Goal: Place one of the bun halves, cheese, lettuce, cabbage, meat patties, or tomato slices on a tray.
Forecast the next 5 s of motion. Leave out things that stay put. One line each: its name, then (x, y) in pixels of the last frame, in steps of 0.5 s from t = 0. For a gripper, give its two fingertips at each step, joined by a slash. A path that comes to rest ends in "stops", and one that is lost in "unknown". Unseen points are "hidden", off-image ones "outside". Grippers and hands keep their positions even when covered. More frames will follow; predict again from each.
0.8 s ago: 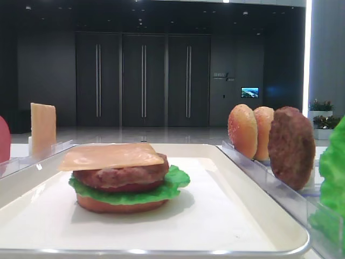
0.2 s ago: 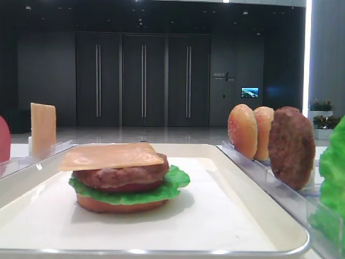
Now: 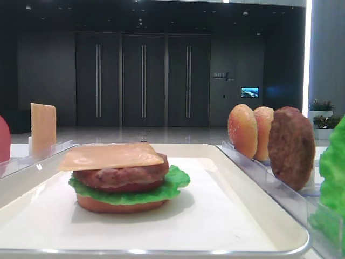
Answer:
sesame top bun half: (243, 131) (243, 131) (243, 131) (243, 131) (243, 131) (243, 131) (242, 132) (242, 132) (234, 112) (197, 76) (109, 57)
robot's right gripper: outside outside outside outside (254, 65)/(273, 65) (225, 73)/(247, 72) (219, 108)/(242, 106) (231, 126)/(244, 124) (231, 82)/(245, 81) (199, 66)/(217, 67) (104, 40)/(128, 52)

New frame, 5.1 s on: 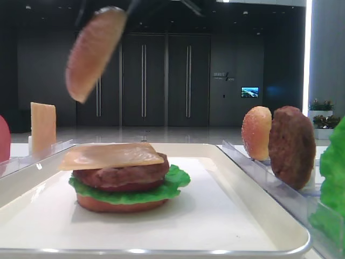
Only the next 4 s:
sesame top bun half: (95, 54) (99, 83) (102, 104) (103, 114) (104, 124) (111, 130) (118, 136) (124, 140) (124, 140)
robot's right gripper: (78, 22)/(101, 37) (85, 56)/(105, 75) (105, 84)/(124, 99) (102, 94)/(120, 110) (107, 101)/(126, 117) (153, 64)/(179, 83) (305, 67)/(332, 63) outside outside

